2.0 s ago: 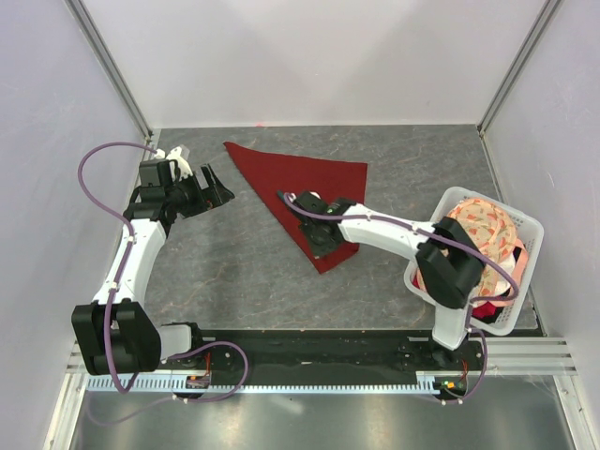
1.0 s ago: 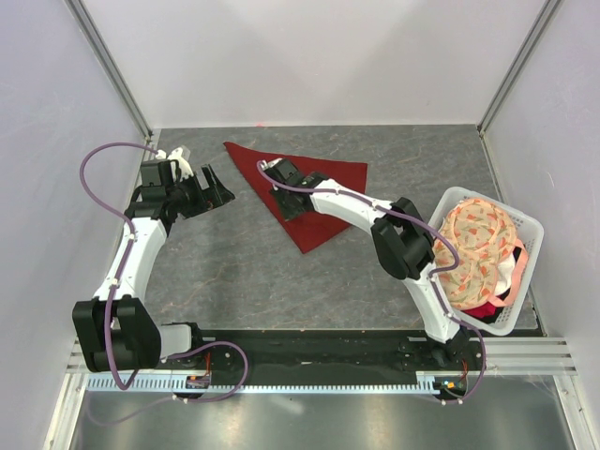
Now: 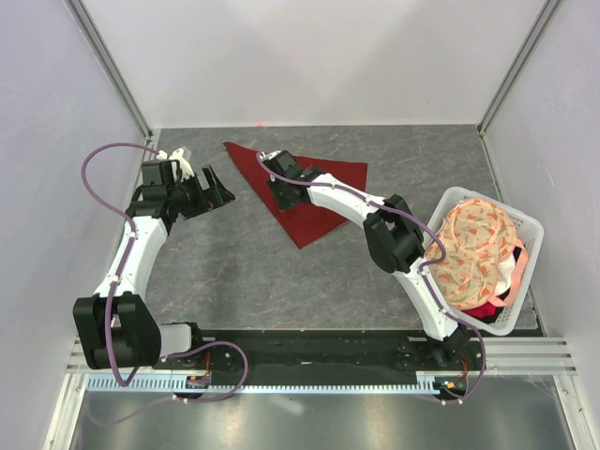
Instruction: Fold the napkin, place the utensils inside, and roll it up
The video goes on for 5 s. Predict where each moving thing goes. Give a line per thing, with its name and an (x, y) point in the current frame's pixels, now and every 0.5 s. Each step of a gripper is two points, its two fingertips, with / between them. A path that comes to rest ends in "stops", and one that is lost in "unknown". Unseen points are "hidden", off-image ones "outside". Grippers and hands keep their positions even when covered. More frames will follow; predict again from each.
dark red cloth napkin: (305, 188) (305, 188) (305, 188) (304, 188) (304, 188) (304, 191) (306, 210) (308, 228) (308, 238) stops
robot's left gripper: (209, 206)/(233, 197) (209, 206)/(233, 197) (210, 208)/(233, 198) (211, 209)/(234, 199) (211, 209)/(234, 199) (211, 209)/(234, 199) (214, 219)/(236, 205) (211, 242)/(226, 225) (200, 233)/(207, 222) (206, 229)/(211, 220) (209, 227)/(212, 222)
robot's right gripper: (282, 206)/(282, 206) (272, 210)/(283, 204) (270, 201)/(284, 194) (274, 221)/(283, 215) (280, 227)/(287, 221) (282, 223)/(282, 223) (290, 242)/(290, 242) (306, 276)/(306, 276) (311, 284)/(311, 284) stops

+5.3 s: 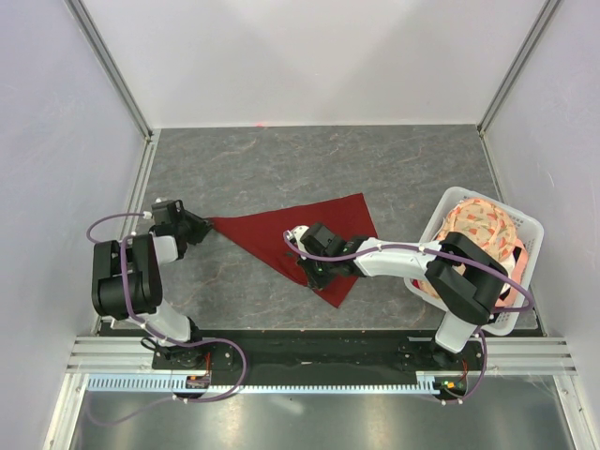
dark red cloth napkin: (308, 240) (314, 242) (319, 244) (324, 246) (328, 248) stops
robot's left gripper: (211, 225)/(212, 222) (213, 222)/(213, 222) (232, 201)/(232, 201) (308, 207)/(308, 207) (337, 249)/(337, 249) (340, 282)/(340, 282) (336, 294)/(336, 294) (335, 278)/(345, 289) (292, 246)/(311, 253) (263, 257)/(283, 256) (270, 265)/(285, 263)
robot's right gripper: (310, 285)/(310, 285) (309, 288)/(311, 286) (301, 280)/(313, 269) (337, 250)/(353, 244) (357, 233)/(377, 231) (360, 230)/(381, 228) (360, 234)/(381, 232) (357, 244)/(378, 243) (343, 285)/(354, 283) (340, 298)/(341, 298) (341, 302)/(342, 302)

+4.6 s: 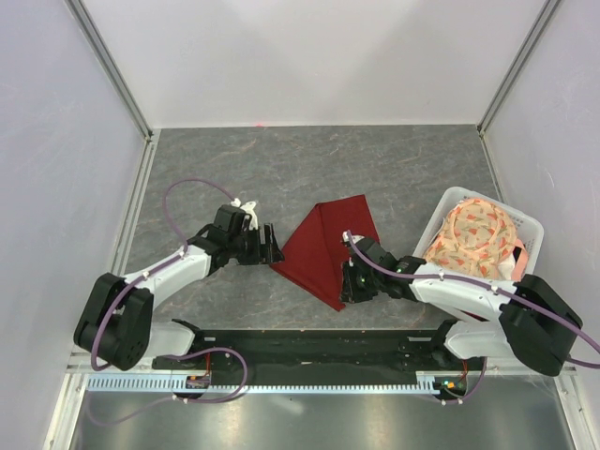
dark red cloth napkin: (332, 249) (332, 249) (332, 249) (333, 249) (335, 249) (336, 249) (335, 248) (333, 248) (320, 256) (318, 258) (322, 255)
robot's left gripper: (263, 259)/(283, 257) (270, 265)/(285, 263) (274, 264)/(281, 263) (281, 263)/(281, 263) (283, 261)/(283, 261) (285, 258)/(285, 258) (283, 257)/(283, 257) (282, 258)/(285, 256) (257, 257)/(274, 249) (249, 253)/(266, 248) (266, 252)/(281, 253)
robot's right gripper: (340, 300)/(341, 300) (341, 302)/(342, 302) (341, 302)/(342, 302) (332, 286)/(341, 283) (294, 279)/(309, 266) (288, 285)/(303, 270) (298, 275)/(306, 267) (300, 272)/(300, 272) (287, 278)/(287, 278) (288, 285)/(288, 285) (293, 280)/(293, 280)

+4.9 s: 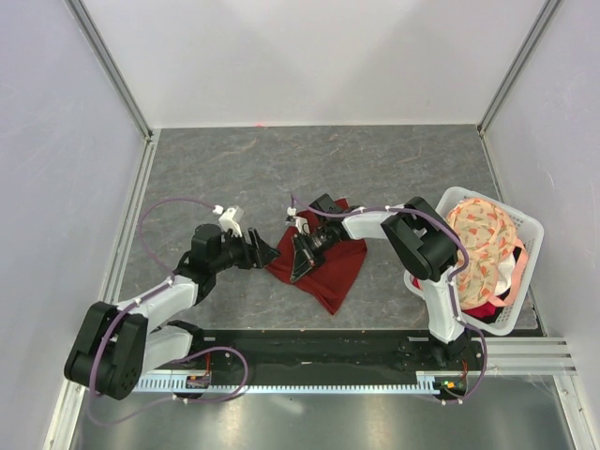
robot's left gripper: (264, 251)/(280, 252) (272, 255)/(286, 258) (275, 261)/(286, 263) (282, 263)/(282, 263) (283, 265)/(283, 265) (284, 266)/(284, 266) (283, 268)/(283, 268) (281, 268)/(285, 268) (256, 249)/(277, 249) (253, 264)/(274, 263) (261, 265)/(278, 264)
robot's right gripper: (293, 280)/(293, 280) (294, 279)/(294, 279) (295, 278)/(295, 278) (296, 277)/(296, 277) (300, 273)/(307, 272) (310, 286)/(326, 270) (307, 297)/(321, 278) (315, 291)/(315, 291) stops

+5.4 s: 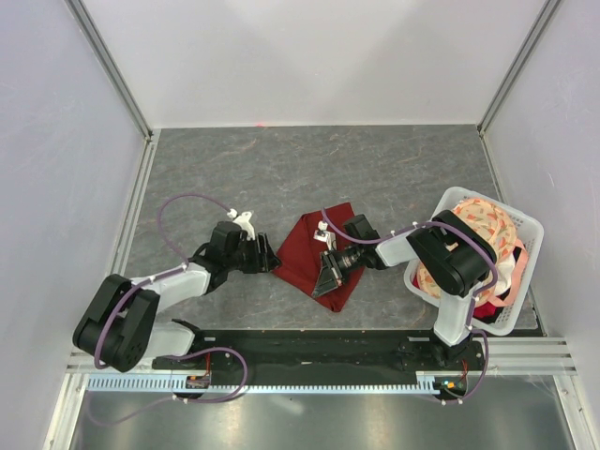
robot's left gripper: (267, 262)/(280, 262) (275, 260)/(279, 260) (280, 262)/(280, 262) (279, 264)/(279, 264) stops
robot's right gripper: (314, 295)/(314, 295) (314, 295)/(314, 295) (318, 290)/(321, 288) (321, 295)/(335, 280) (328, 297)/(339, 284) (332, 297)/(332, 297) (328, 299)/(328, 299) (320, 289)/(329, 281) (320, 313)/(328, 304) (331, 304)/(341, 296) (333, 303)/(343, 295)

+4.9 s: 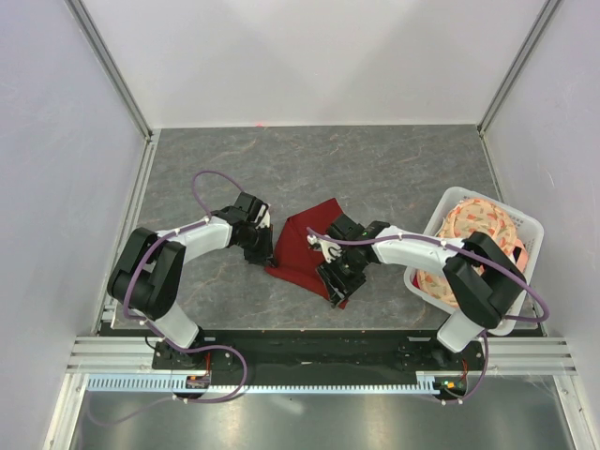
robot's left gripper: (275, 266)/(275, 266) (276, 266)/(276, 266) (276, 266)/(276, 266) (276, 266)/(276, 266) (272, 264)/(275, 264) (248, 258)/(268, 255) (263, 263)/(276, 261) (271, 268)/(272, 268) stops
robot's right gripper: (333, 305)/(342, 298) (308, 286)/(318, 272) (296, 283)/(304, 270) (297, 288)/(305, 275) (300, 282)/(302, 279) (298, 287)/(300, 286) (298, 290)/(299, 289) (299, 289)/(300, 289) (303, 276)/(313, 268) (322, 300)/(333, 286) (329, 303)/(336, 295)

